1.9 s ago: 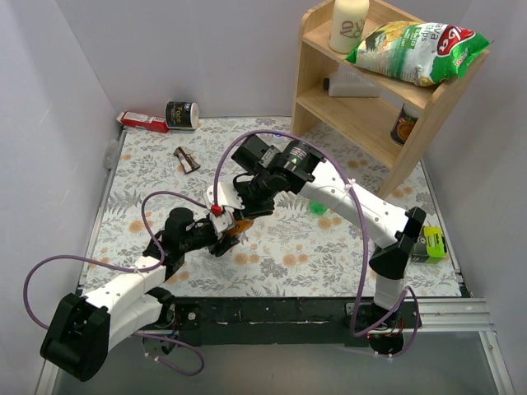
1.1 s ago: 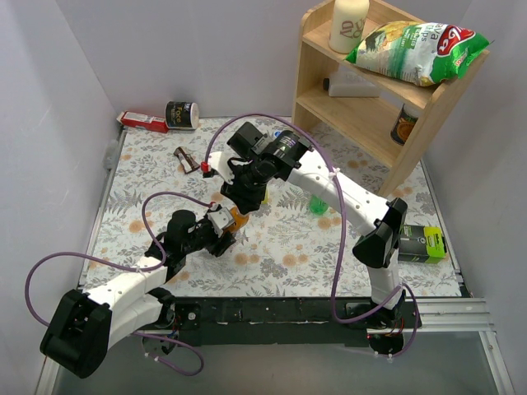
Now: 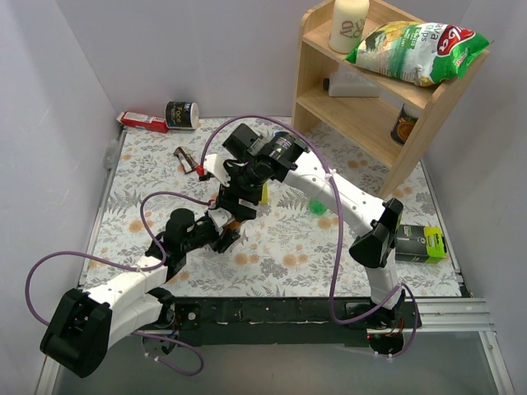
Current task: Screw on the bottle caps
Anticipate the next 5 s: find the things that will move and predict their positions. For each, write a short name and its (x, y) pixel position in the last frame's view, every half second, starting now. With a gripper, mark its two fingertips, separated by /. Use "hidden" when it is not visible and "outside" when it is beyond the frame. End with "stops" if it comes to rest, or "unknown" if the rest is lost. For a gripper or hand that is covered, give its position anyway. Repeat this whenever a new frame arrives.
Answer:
orange juice bottle: (234, 222) (240, 224) (243, 228) (241, 229) (242, 229) (241, 228) (242, 226) stops
robot's left gripper: (232, 222)/(240, 234) (240, 231)/(246, 243) (247, 233)/(251, 246) (248, 233)/(253, 246) (249, 232)/(253, 244) (248, 232)/(253, 244) (247, 229)/(252, 240) (247, 229)/(252, 241) (248, 229)/(253, 241) (247, 224)/(253, 235) (247, 230)/(251, 243)
robot's right gripper: (238, 220)/(242, 195) (254, 213)/(253, 182) (246, 218)/(241, 188) (246, 231)/(236, 201) (249, 228)/(240, 198) (254, 228)/(247, 197) (268, 235)/(262, 203) (252, 226)/(243, 193) (253, 228)/(244, 196) (269, 235)/(261, 204) (250, 212)/(246, 180)

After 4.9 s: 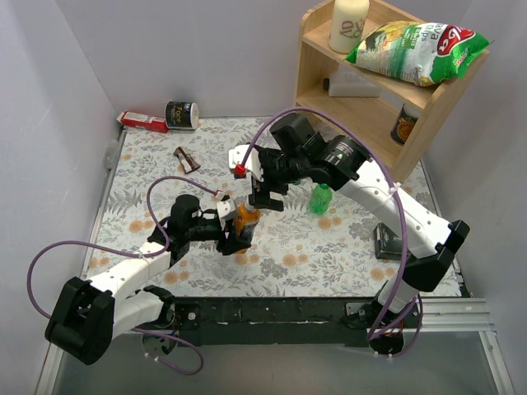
orange juice bottle: (245, 223) (242, 224) (245, 224) (248, 225) (249, 227) (249, 228) (249, 227) (248, 212) (251, 226) stops
white bottle cap: (250, 202) hidden hidden (267, 216) hidden hidden hidden (266, 202) (271, 219) hidden hidden
robot's left gripper: (247, 231)/(251, 243) (248, 228)/(252, 241) (250, 226)/(254, 238) (244, 227)/(247, 240) (242, 230)/(245, 244) (242, 231)/(244, 245) (242, 230)/(245, 244) (231, 217)/(238, 230) (240, 229)/(242, 243) (244, 230)/(245, 244) (244, 230)/(245, 244)
robot's right gripper: (254, 206)/(252, 174) (252, 228)/(244, 196) (264, 226)/(257, 194) (272, 201)/(269, 172) (278, 234)/(266, 209) (273, 228)/(267, 212) (272, 223)/(268, 214) (267, 208)/(269, 202) (289, 234)/(280, 207) (279, 227)/(270, 211) (275, 225)/(270, 215)

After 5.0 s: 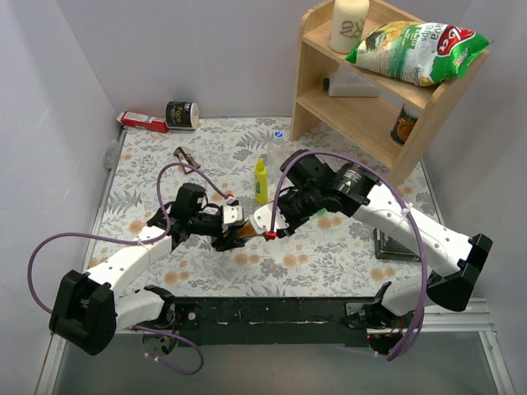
orange juice bottle: (248, 228) (246, 215) (245, 203) (245, 198) (240, 186) (221, 185) (217, 183) (219, 186) stops
robot's left gripper: (244, 230)/(245, 244) (241, 216)/(248, 226) (243, 208)/(250, 218) (244, 204)/(251, 215) (224, 199)/(244, 218) (175, 225)/(200, 244) (161, 227)/(189, 243) stops
robot's right gripper: (276, 226)/(270, 216) (257, 199)/(257, 182) (255, 168)/(260, 144) (244, 169)/(244, 159) (239, 163)/(239, 156) (206, 165)/(207, 155) (201, 172)/(202, 162) (202, 176)/(204, 167) (203, 178)/(205, 169) (204, 182)/(206, 169) (204, 186)/(208, 167)

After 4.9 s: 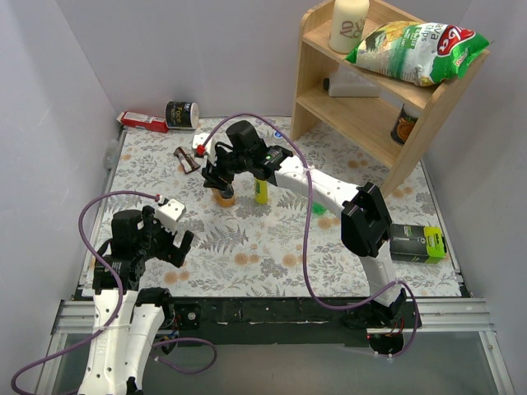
green plastic bottle: (320, 197) (320, 197) (320, 197) (320, 197) (320, 197) (306, 198) (292, 197) (287, 192) (285, 191) (283, 191) (246, 161)
robot's left gripper: (163, 230)/(190, 246) (169, 224)/(195, 242) (182, 200)/(204, 222) (190, 207)/(210, 229) (191, 208)/(211, 230) (197, 207)/(213, 232) (249, 194)/(253, 225) (276, 187)/(282, 217) (281, 193)/(285, 217) (283, 199)/(286, 216) (266, 193)/(271, 209)
robot's right gripper: (204, 185)/(207, 168) (201, 183)/(207, 158) (263, 155)/(276, 127) (322, 194)/(337, 175) (318, 195)/(330, 180) (317, 195)/(320, 190) (303, 180)/(304, 171) (302, 183)/(303, 174) (300, 181)/(301, 173) (294, 184)/(295, 175) (297, 169)/(306, 141)

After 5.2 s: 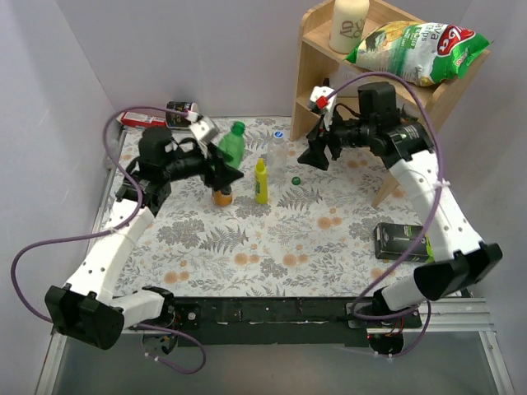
green plastic bottle: (231, 147) (154, 115) (142, 118) (142, 120) (142, 121) (143, 122) (150, 125) (221, 195) (254, 224) (259, 226) (259, 226)
green bottle cap: (296, 180) (296, 180) (296, 180) hidden hidden hidden hidden (300, 180) (294, 196) (285, 213) (278, 217)
robot's left gripper: (235, 160)/(244, 174) (156, 128)/(173, 134) (147, 133)/(164, 139) (146, 136)/(163, 141) (146, 136)/(163, 141) (148, 137)/(164, 142) (155, 139)/(170, 145) (240, 199)/(245, 216) (264, 228)/(265, 246) (267, 221)/(269, 240) (268, 222)/(270, 241)
robot's right gripper: (298, 158)/(307, 137) (302, 178)/(309, 163) (297, 183)/(304, 170) (296, 184)/(303, 171) (292, 185)/(298, 174) (294, 183)/(298, 175) (298, 188)/(301, 182) (303, 179)/(304, 170) (291, 208)/(287, 198) (285, 220)/(279, 210) (278, 226)/(272, 217)

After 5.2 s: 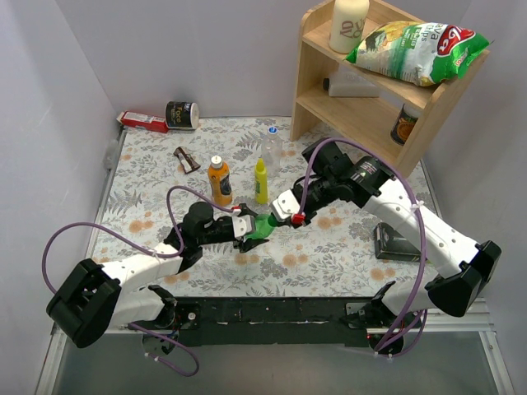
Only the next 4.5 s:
green plastic bottle: (259, 226) (254, 224) (252, 219) (250, 216) (250, 215) (250, 214) (250, 215) (251, 215) (255, 219) (256, 218)
green bottle cap: (274, 219) (269, 215) (266, 206) (261, 202) (258, 198) (258, 197) hidden (260, 198) (267, 205) (268, 204)
robot's left gripper: (266, 220)/(269, 239) (258, 217)/(265, 235) (255, 212)/(263, 229) (252, 211)/(262, 227) (250, 213)/(261, 226) (251, 213)/(262, 226) (253, 212)/(263, 224) (254, 215)/(263, 230) (258, 217)/(266, 234) (260, 216)/(267, 232)
robot's right gripper: (277, 224)/(271, 215) (270, 218)/(266, 208) (266, 209)/(264, 199) (261, 205)/(260, 196) (257, 200)/(259, 193) (255, 197)/(258, 190) (249, 200)/(257, 178) (273, 194)/(271, 165) (277, 229)/(264, 199) (275, 228)/(263, 198)

